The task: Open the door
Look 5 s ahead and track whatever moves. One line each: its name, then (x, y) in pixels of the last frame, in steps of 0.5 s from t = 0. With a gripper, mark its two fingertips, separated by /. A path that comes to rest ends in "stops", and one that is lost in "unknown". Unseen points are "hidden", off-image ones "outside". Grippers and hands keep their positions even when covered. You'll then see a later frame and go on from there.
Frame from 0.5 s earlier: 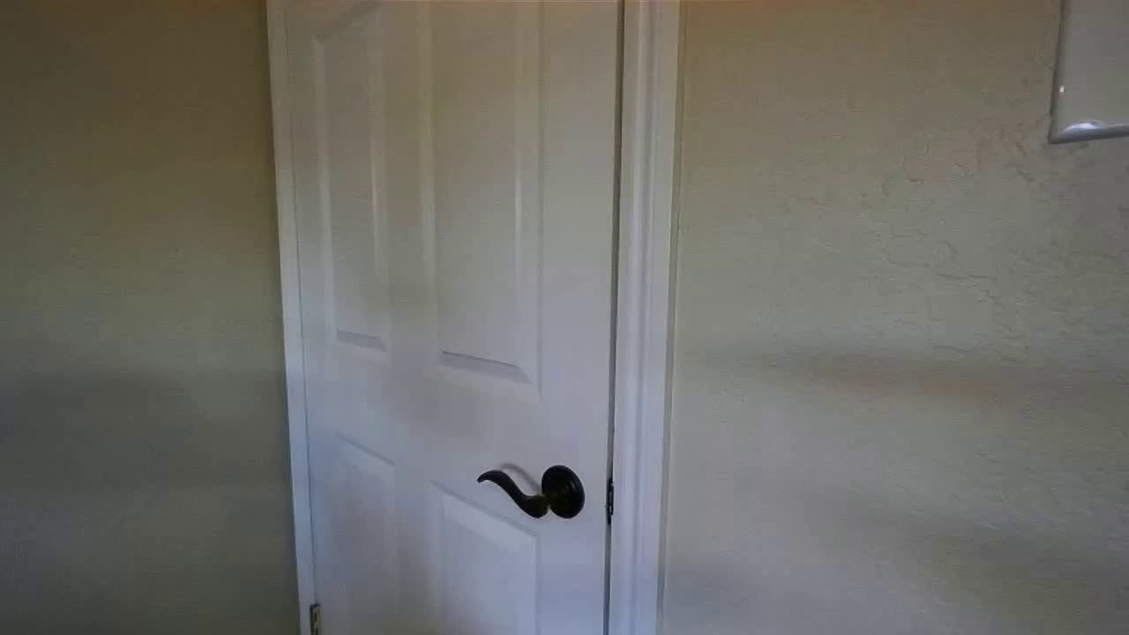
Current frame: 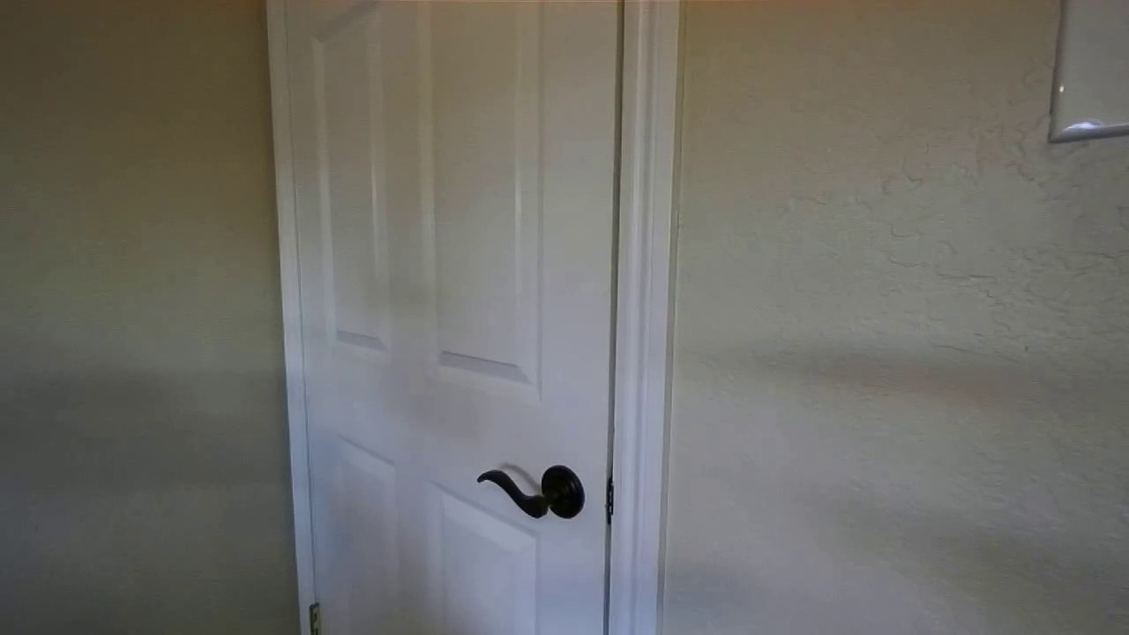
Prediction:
gripper: outside outside (192, 578)/(142, 557) (255, 548)/(203, 530) (257, 550)/(207, 529) (329, 560)/(302, 524) (389, 561)/(383, 509) (441, 541)/(454, 485) (472, 493)/(492, 438) (490, 495)/(507, 441) (496, 515)/(513, 460)

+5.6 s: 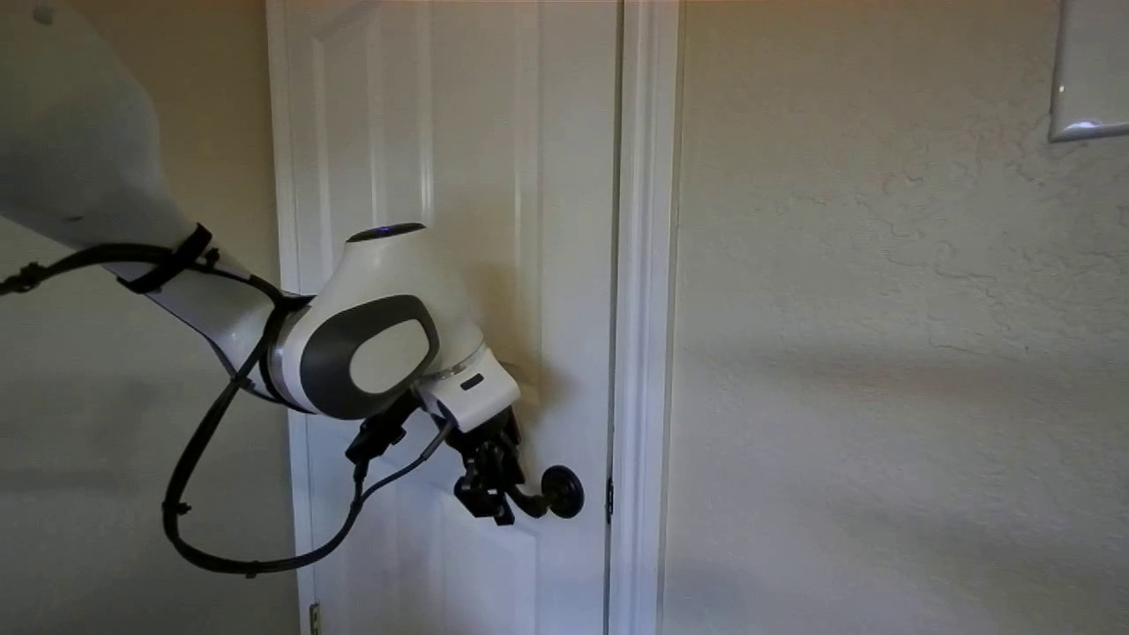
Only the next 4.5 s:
white paneled door with dark lever handle: (455, 325) (455, 325) (455, 325) (453, 325) (445, 324) (422, 322) (392, 321) (369, 319) (354, 317) (358, 317)
gripper: (506, 522)/(516, 484) (511, 510)/(517, 486) (511, 519)/(516, 497) (512, 550)/(512, 545) (496, 562)/(496, 557) (435, 589)/(436, 583) (371, 601)/(377, 582) (301, 616)/(328, 554) (199, 525)/(231, 458) (98, 453)/(107, 398)

